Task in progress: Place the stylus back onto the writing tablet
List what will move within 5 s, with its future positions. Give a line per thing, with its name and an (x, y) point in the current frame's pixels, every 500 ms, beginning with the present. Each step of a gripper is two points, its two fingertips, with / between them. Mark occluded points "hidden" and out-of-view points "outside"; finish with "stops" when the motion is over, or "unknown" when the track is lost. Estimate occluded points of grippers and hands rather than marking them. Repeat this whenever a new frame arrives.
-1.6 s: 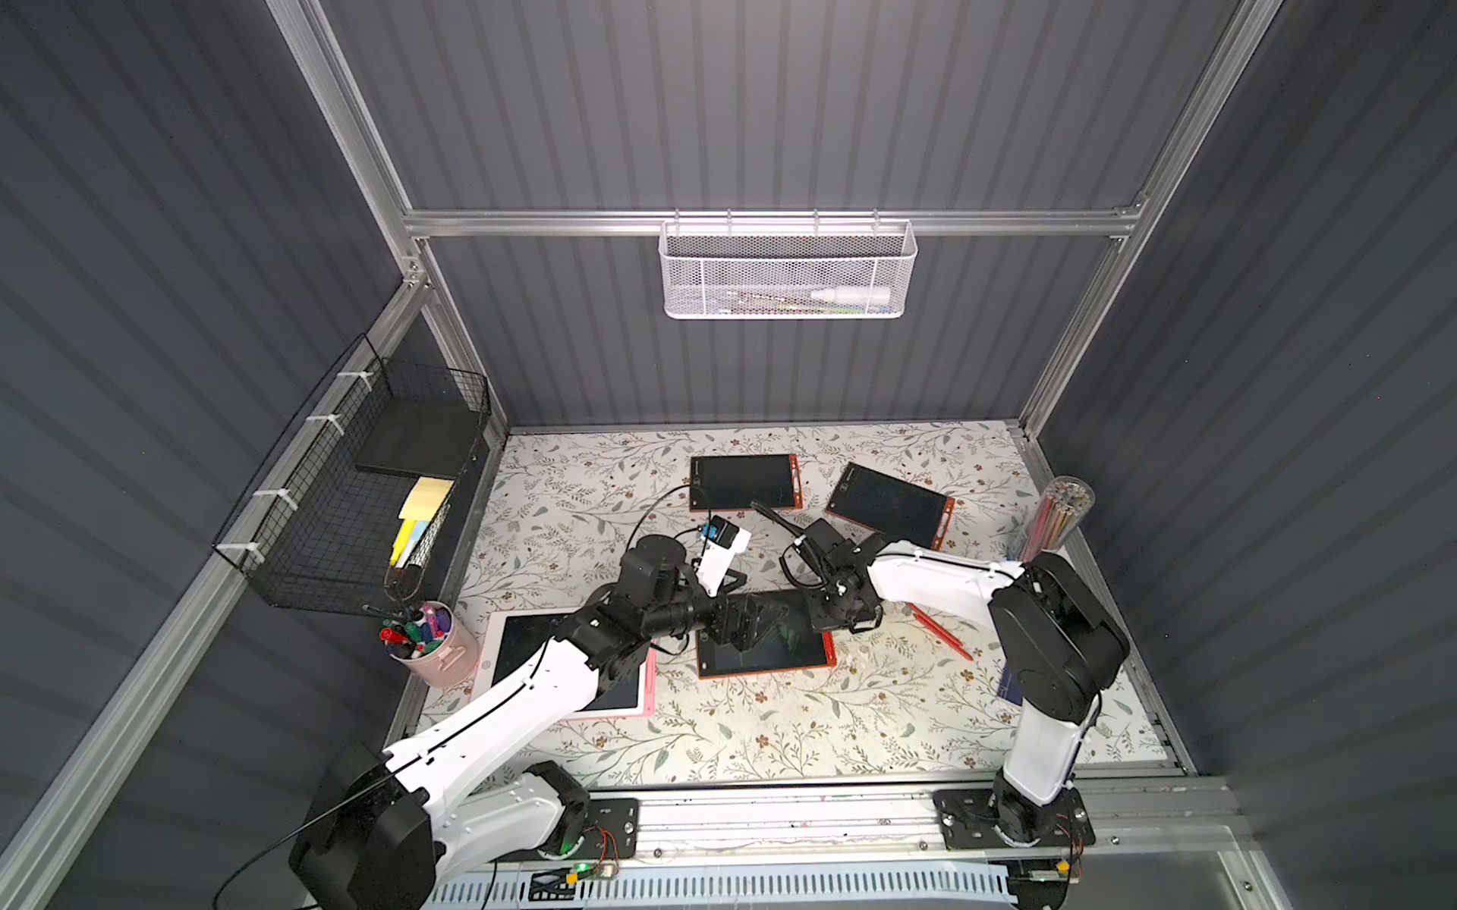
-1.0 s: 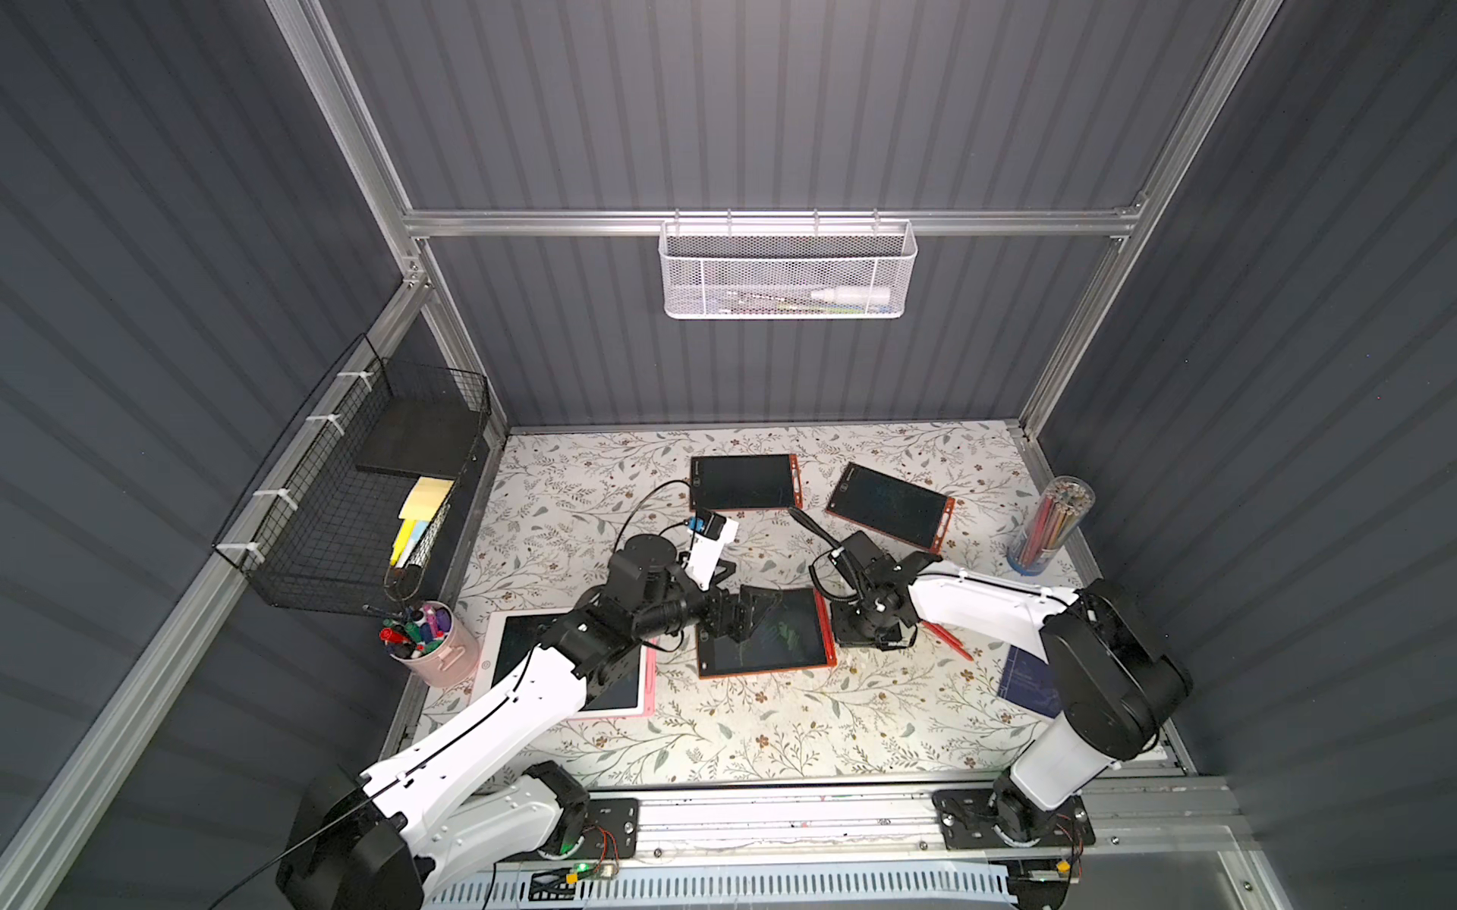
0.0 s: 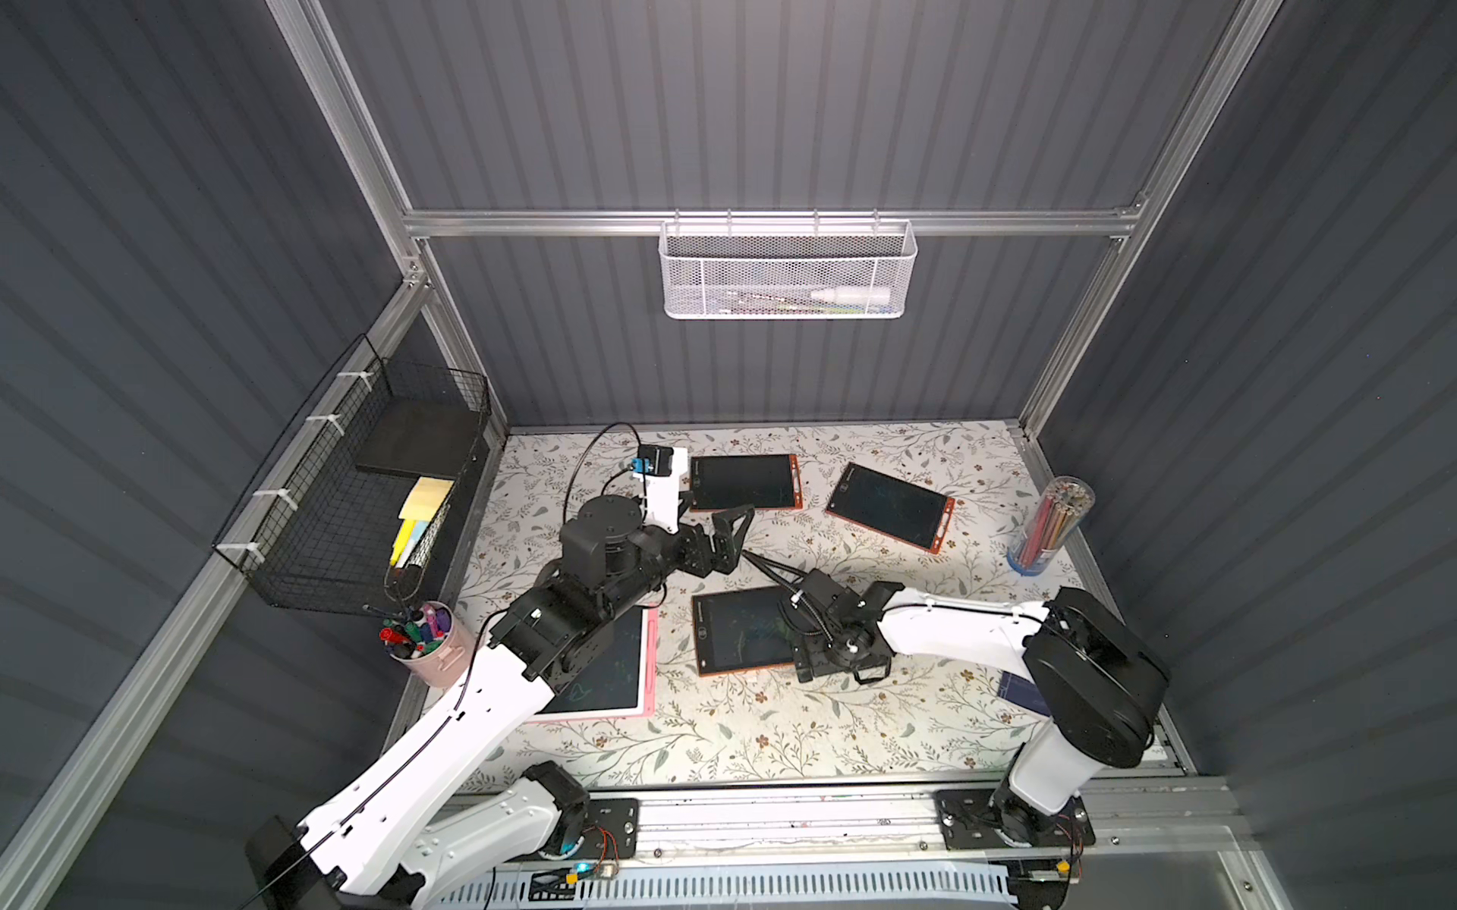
red-edged black writing tablet: (760, 628) (744, 613) (733, 607) (730, 601) (728, 594) (733, 569) (733, 569) (731, 569) (704, 563) (647, 562) (612, 563)
left gripper: (751, 510)/(733, 562) (751, 510)/(733, 562) (751, 510)/(733, 562) (745, 494)/(728, 548) (733, 464)/(719, 523) (742, 471)/(726, 530) (751, 480)/(733, 537) stops
right gripper: (797, 664)/(804, 676) (769, 643)/(773, 655) (750, 642)/(754, 653) (725, 645)/(731, 657) (690, 639)/(697, 651) (697, 601)/(703, 610) (785, 596)/(792, 607) (796, 581)/(803, 590) (768, 560)/(775, 569) (711, 562)/(718, 571) (705, 561)/(713, 571)

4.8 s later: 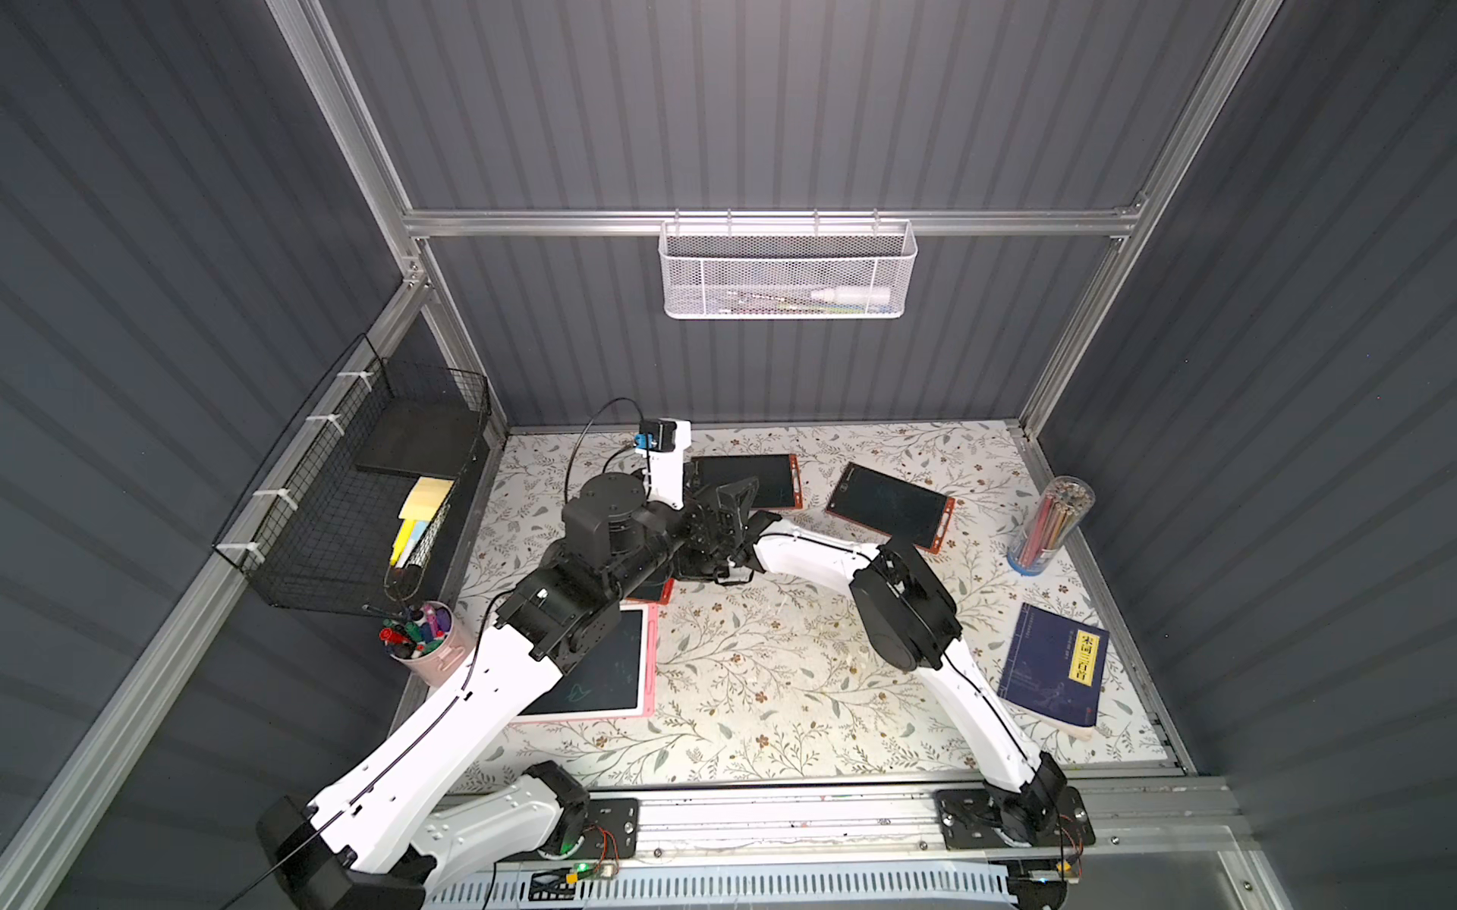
red-edged black writing tablet: (744, 482) (744, 482) (744, 482) (744, 482) (744, 482) (745, 486) (748, 502) (751, 519) (758, 586) (760, 637) (760, 637)
right gripper: (676, 569)/(683, 578) (749, 551)/(758, 562) (795, 516)/(804, 526) (798, 490)/(806, 499) (795, 489)/(802, 498) (795, 492)/(802, 502) (798, 509)/(805, 518) (801, 526)/(808, 535) (813, 598)/(820, 607) (821, 654)/(828, 663) (869, 605)/(880, 614)

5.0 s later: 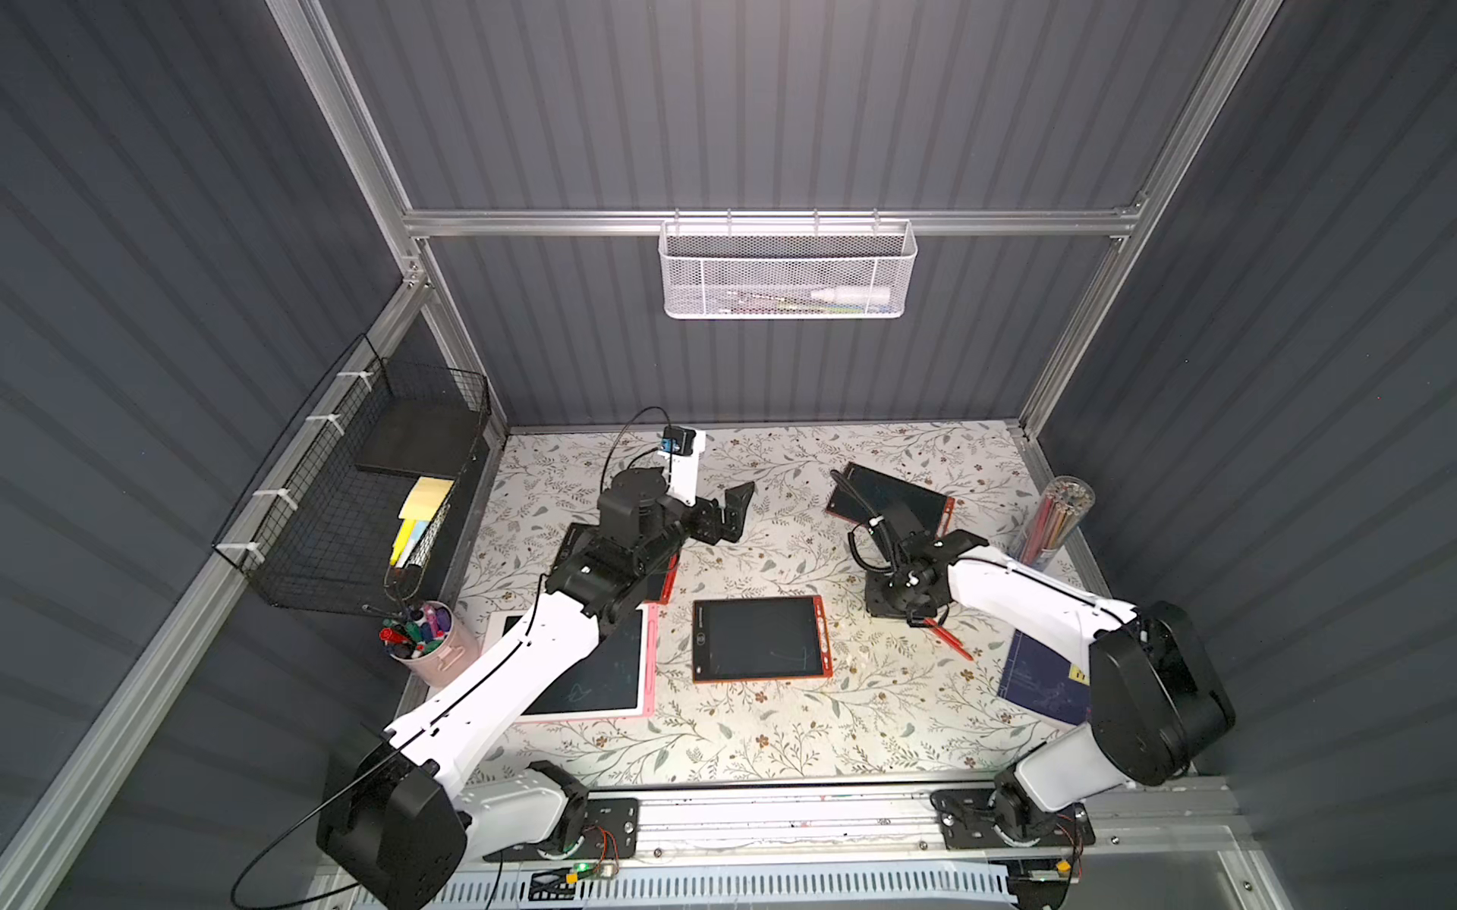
red stylus: (940, 628) (940, 628) (942, 626) (947, 623) (952, 622) (947, 618) (940, 612) (937, 611) (932, 611) (918, 599) (858, 598)
left gripper: (754, 485)/(738, 539) (755, 494)/(738, 547) (756, 498)/(738, 550) (756, 498)/(738, 551) (757, 498)/(739, 551) (758, 500)/(740, 552) (758, 502)/(740, 554) (758, 503)/(740, 555) (758, 503)/(740, 555) (758, 503)/(740, 555) (767, 522)/(740, 572)
right gripper: (867, 605)/(879, 614) (888, 603)/(903, 610) (902, 599)/(919, 606) (917, 591)/(936, 599) (928, 595)/(948, 605) (930, 602)/(949, 611) (929, 599)/(946, 607) (927, 598)/(943, 607) (923, 598)/(939, 607) (911, 587)/(923, 594) (856, 587)/(863, 594)

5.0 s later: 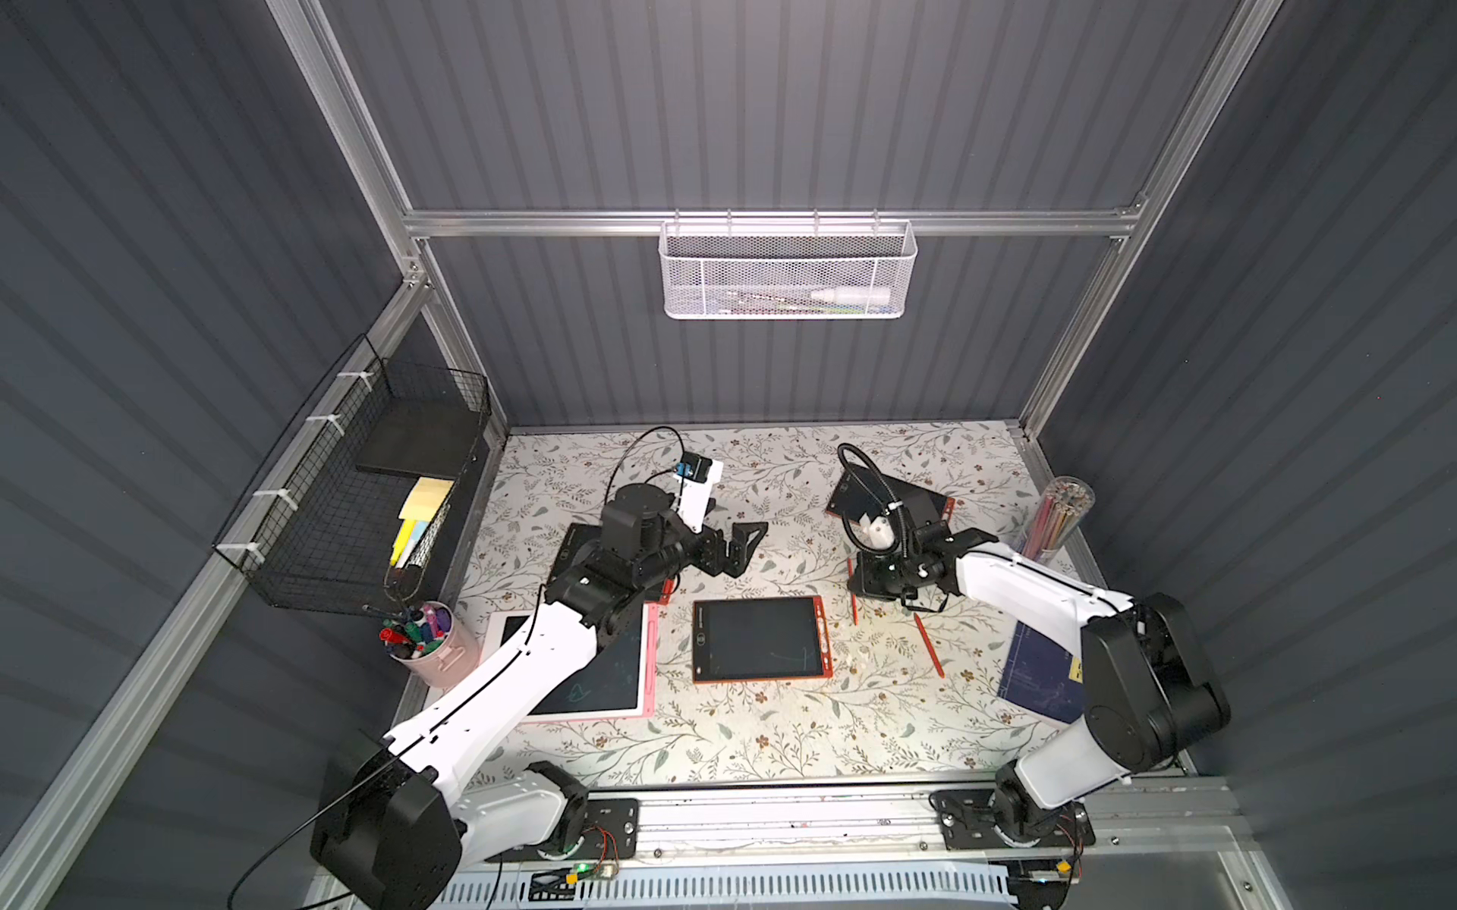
red stylus: (854, 598) (820, 617) (822, 621) (824, 625) stops
left gripper: (767, 523)/(740, 573) (772, 591)/(738, 630) stops
right gripper: (851, 587)/(858, 594) (820, 607)/(826, 614) (820, 612)/(826, 619) (827, 610)/(834, 617) (825, 588)/(832, 595) (820, 587)/(827, 593) (820, 591)/(826, 597) stops

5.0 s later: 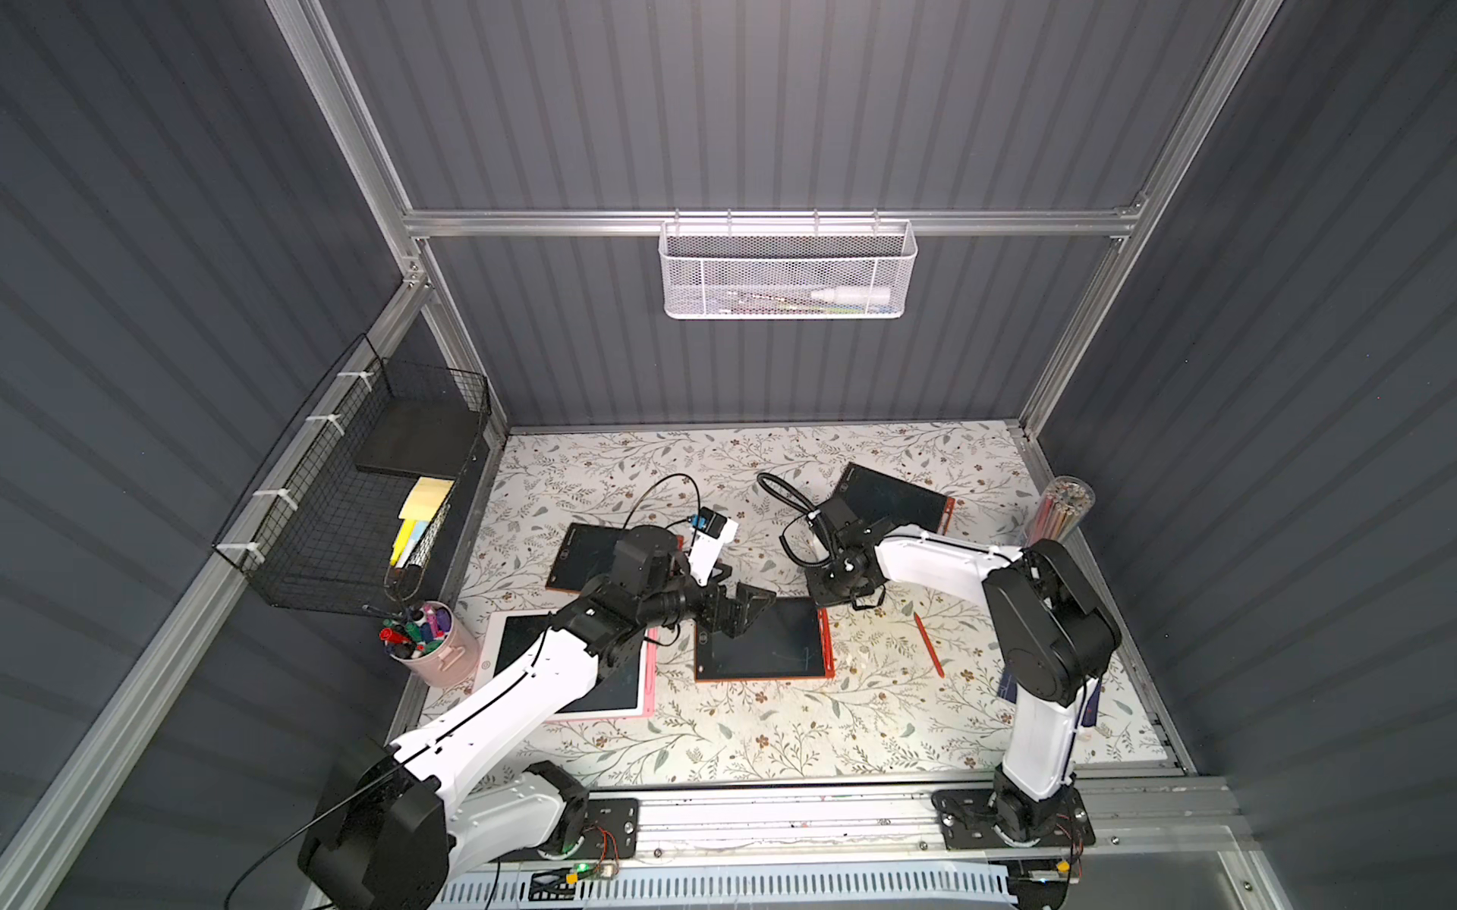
red-edged black writing tablet: (890, 505) (890, 505) (890, 505) (890, 505) (890, 505) (890, 505) (890, 505) (890, 505) (890, 505) (883, 513) (863, 543)
left gripper: (774, 594)/(738, 635) (774, 594)/(738, 635) (774, 594)/(738, 635) (774, 594)/(738, 635) (774, 594)/(738, 635) (772, 591)/(735, 635) (797, 628)/(763, 664) (856, 660)/(824, 701) (867, 642)/(837, 688) (872, 628)/(844, 677) (871, 622)/(841, 672)
right gripper: (813, 598)/(820, 605) (815, 601)/(822, 608) (823, 617)/(830, 626) (816, 634)/(823, 643) (809, 631)/(816, 640) (824, 619)/(831, 628) (888, 607)/(897, 614) (931, 537)/(940, 546) (936, 529)/(945, 538) (926, 534)/(935, 543) (902, 565)/(911, 574)

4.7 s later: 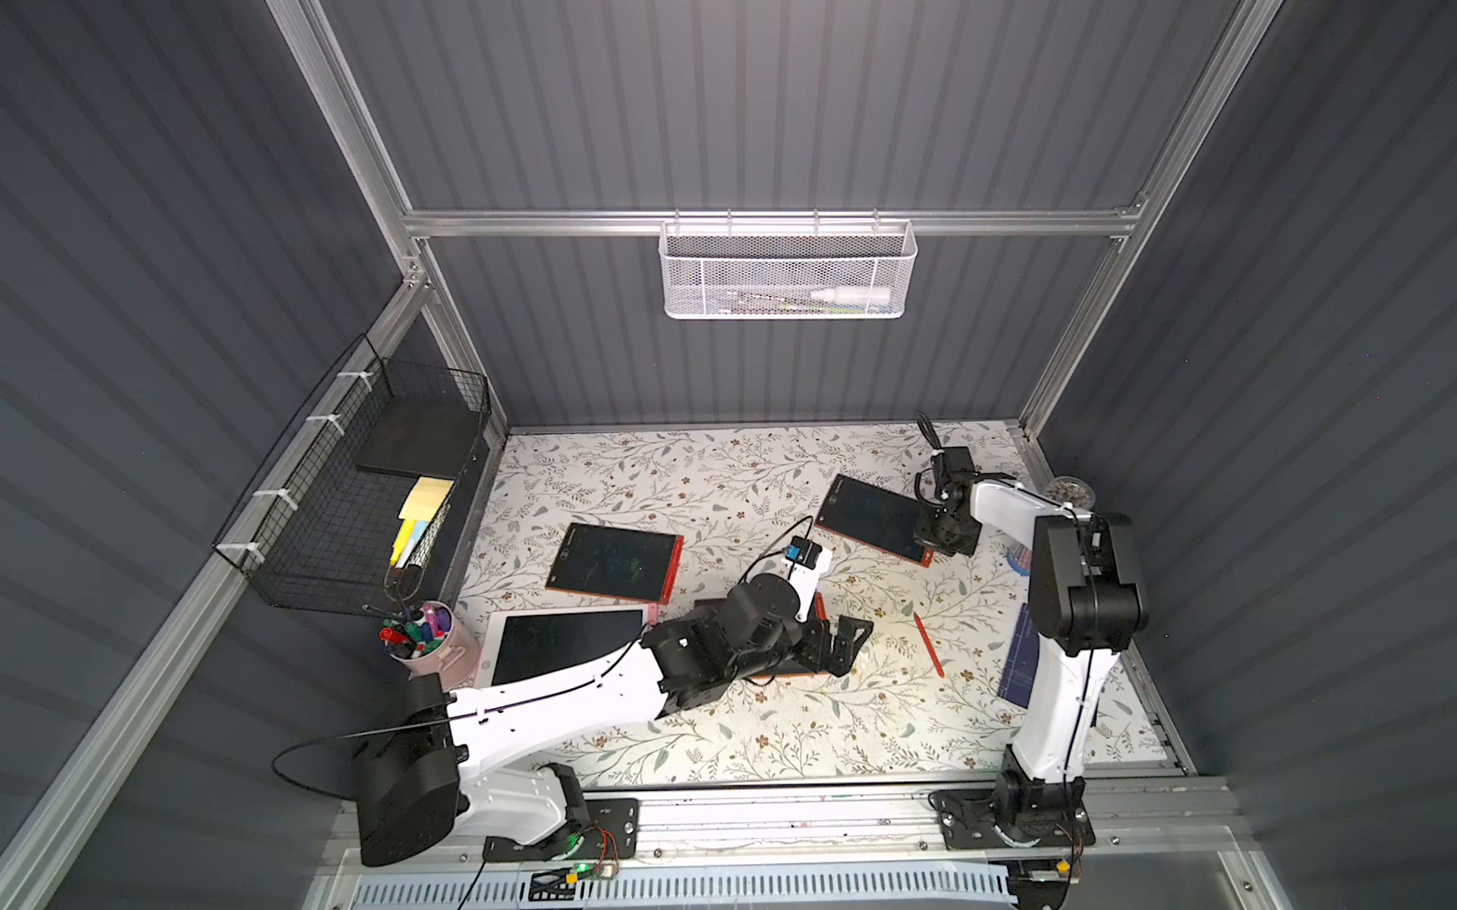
red-edged black writing tablet: (879, 519) (852, 559) stops
right gripper: (917, 539)/(927, 548) (891, 583)/(900, 592) (896, 603)/(908, 612) (902, 612)/(917, 621) (899, 610)/(917, 619) (899, 608)/(917, 617) (898, 612)/(917, 621) (897, 613)/(915, 623) (897, 613)/(915, 622) (901, 620)/(919, 629) (906, 626)/(924, 635)

